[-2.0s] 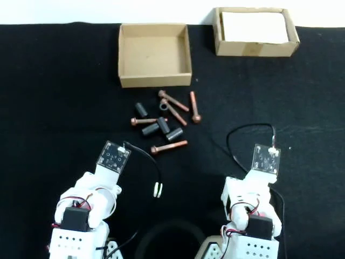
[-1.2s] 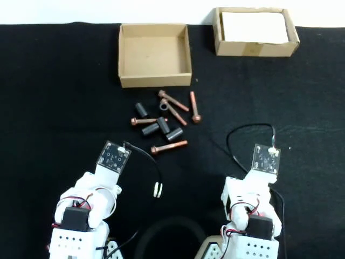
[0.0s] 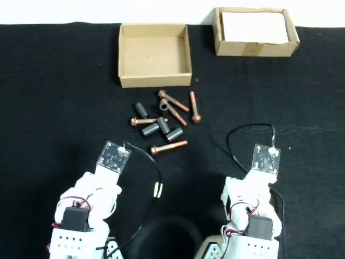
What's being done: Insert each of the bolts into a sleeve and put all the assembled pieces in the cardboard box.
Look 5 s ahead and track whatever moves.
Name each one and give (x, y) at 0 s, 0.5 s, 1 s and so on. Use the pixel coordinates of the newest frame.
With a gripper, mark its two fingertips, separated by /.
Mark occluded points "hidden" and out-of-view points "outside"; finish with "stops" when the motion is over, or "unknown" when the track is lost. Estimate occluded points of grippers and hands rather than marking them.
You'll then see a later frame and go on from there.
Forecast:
right gripper: (252, 183)/(257, 185) (246, 183)/(251, 184) (228, 169)/(237, 170) (204, 133)/(222, 134) (170, 96)/(187, 94) (164, 122)/(182, 120) (171, 124)/(189, 125) (172, 122)/(190, 125) (175, 135)/(192, 138) (166, 125)/(182, 131) (166, 124)/(182, 134)

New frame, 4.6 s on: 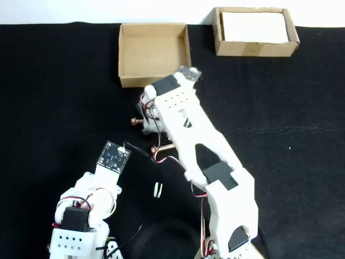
copper bolt: (169, 147) (169, 147) (169, 147) (171, 151) (174, 159) (177, 163) stops
left gripper: (106, 180)/(101, 179) (106, 180)/(101, 179) (106, 180)/(101, 179) (106, 180)/(101, 179) (106, 180)/(101, 179) (110, 180)/(106, 179) (109, 161)/(104, 159) (106, 134)/(100, 132) (156, 103)/(146, 102) (174, 106)/(161, 108) (172, 105)/(161, 109)
right gripper: (163, 122)/(180, 129) (167, 125)/(182, 135) (171, 128)/(182, 139) (175, 124)/(183, 132) (178, 114)/(188, 118) (298, 83)/(309, 89) (300, 124)/(311, 130) (266, 136)/(276, 140) (258, 145)/(268, 150) stops

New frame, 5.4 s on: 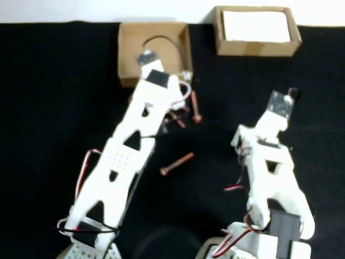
black sleeve: hidden hidden hidden hidden (211, 133) (171, 140) hidden hidden hidden hidden (170, 133)
copper bolt: (173, 114) (172, 113) (167, 120) (153, 106) (139, 92) (167, 87) (181, 98) (174, 96) (172, 101) (165, 121) (169, 130)
left gripper: (170, 105)/(161, 110) (167, 105)/(163, 108) (170, 111)/(164, 110) (157, 104)/(148, 101) (144, 98)/(132, 92) (172, 91)/(161, 87) (188, 101)/(175, 96) (180, 99)/(168, 94) (178, 104)/(166, 99) (172, 124)/(161, 120) (178, 142)/(158, 123)
right gripper: (259, 145)/(269, 150) (259, 145)/(269, 150) (260, 140)/(271, 145) (232, 138)/(244, 138) (203, 135)/(217, 131) (165, 142)/(178, 137) (167, 135)/(178, 129) stops

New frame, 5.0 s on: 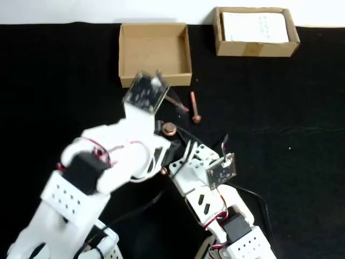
black sleeve: (170, 133) (185, 118) (187, 71) (177, 61) (176, 61) (178, 63) stops
copper bolt: (169, 130) (185, 114) (188, 65) (178, 58) (176, 58) stops
left gripper: (178, 142)/(158, 123) (132, 96)/(123, 91) (95, 116)/(88, 114) (93, 137)/(87, 136) (92, 146)/(87, 145) (92, 146)/(87, 145) (92, 146)/(87, 145) (89, 147)/(83, 146) (83, 149)/(78, 148) (77, 151)/(72, 151) (75, 150)/(70, 150)
right gripper: (164, 134)/(177, 129) (180, 119)/(192, 114) (180, 68)/(194, 65) (171, 59)/(184, 56) (170, 58)/(182, 56) (173, 57)/(188, 57) (173, 51)/(192, 53) (171, 64)/(190, 65) (167, 90)/(184, 89) (163, 115)/(178, 112) (155, 120)/(172, 118)

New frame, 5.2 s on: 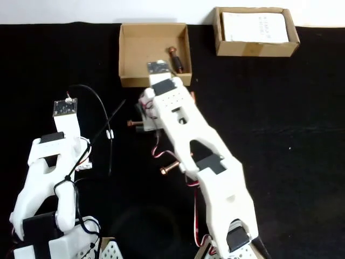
left gripper: (74, 149)/(69, 150) (74, 149)/(69, 150) (74, 149)/(69, 150) (74, 149)/(69, 150) (74, 149)/(69, 150) (74, 149)/(69, 150) (74, 149)/(69, 150) (95, 133)/(89, 135) (115, 116)/(109, 119) (136, 100)/(129, 104) (153, 80)/(143, 87)
right gripper: (152, 122)/(169, 120) (148, 125)/(165, 122) (150, 129)/(166, 126) (153, 130)/(165, 127) (153, 130)/(164, 125) (150, 129)/(160, 124) (158, 124)/(168, 119) (194, 110)/(205, 108) (230, 96)/(243, 96) (266, 83)/(280, 84) (266, 81)/(280, 83)

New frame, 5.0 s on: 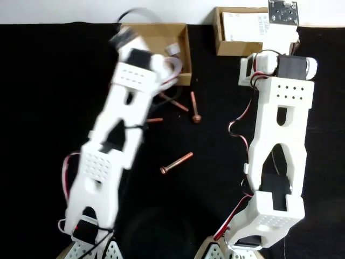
copper bolt: (174, 101) (174, 101) (173, 101) (171, 105) (163, 115) (163, 119) (165, 119) (162, 89) (158, 52) (153, 34) (145, 93)
black sleeve: hidden hidden hidden hidden hidden hidden hidden hidden hidden (255, 132) (198, 138)
copper bolt: (145, 121) (145, 121) (145, 121) (145, 121) (145, 121) hidden hidden hidden hidden (137, 124) (137, 124)
left gripper: (153, 80)/(143, 87) (165, 91)/(155, 99) (158, 94)/(147, 104) (161, 96)/(151, 104) (164, 103)/(154, 106) (167, 108)/(157, 107) (168, 108)/(162, 107) (166, 83)/(158, 81) (164, 52)/(152, 48) (161, 40)/(146, 33) (152, 100)/(138, 91)
right gripper: (266, 81)/(280, 83) (266, 81)/(279, 83) (264, 81)/(277, 83) (264, 81)/(277, 83) (264, 81)/(277, 83) (264, 81)/(277, 83) (264, 81)/(277, 83) (261, 97)/(276, 98) (259, 116)/(276, 118) (246, 134)/(263, 135) (191, 140)/(206, 138)

